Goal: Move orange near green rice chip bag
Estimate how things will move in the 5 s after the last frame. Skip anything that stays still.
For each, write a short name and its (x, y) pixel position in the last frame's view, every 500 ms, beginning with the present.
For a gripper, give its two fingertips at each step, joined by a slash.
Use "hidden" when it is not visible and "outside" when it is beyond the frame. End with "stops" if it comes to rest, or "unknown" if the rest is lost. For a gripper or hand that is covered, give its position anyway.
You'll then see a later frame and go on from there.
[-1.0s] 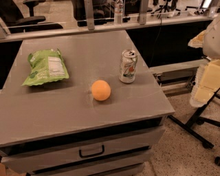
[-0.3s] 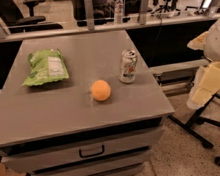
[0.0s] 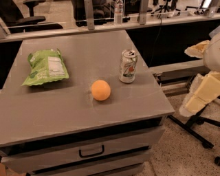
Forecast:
robot gripper: (182, 112)/(186, 52) (159, 119)/(173, 60) (145, 123)/(165, 65) (135, 124)/(160, 69) (125, 126)/(154, 73) (115, 124)/(146, 76) (105, 122)/(138, 79) (96, 120)/(130, 80) (90, 117)/(123, 78) (87, 115)/(120, 77) (87, 107)/(112, 79)

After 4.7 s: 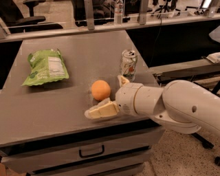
orange: (101, 90) (101, 90) (97, 87) (92, 81) (85, 77) (77, 72) (68, 67) (65, 70) (60, 74) stops
green rice chip bag: (47, 68) (47, 68) (47, 68) (47, 68) (46, 67) (44, 67) (42, 67) (39, 66) (37, 66) stops
robot gripper: (86, 114)/(119, 77) (88, 104)/(109, 81) (86, 96)/(102, 79) (82, 89)/(97, 74) (76, 83)/(89, 69) (68, 79)/(81, 64) (60, 74)/(72, 59) (56, 76)/(68, 62) (52, 81)/(64, 66) (51, 93)/(78, 60) (56, 94)/(84, 61)

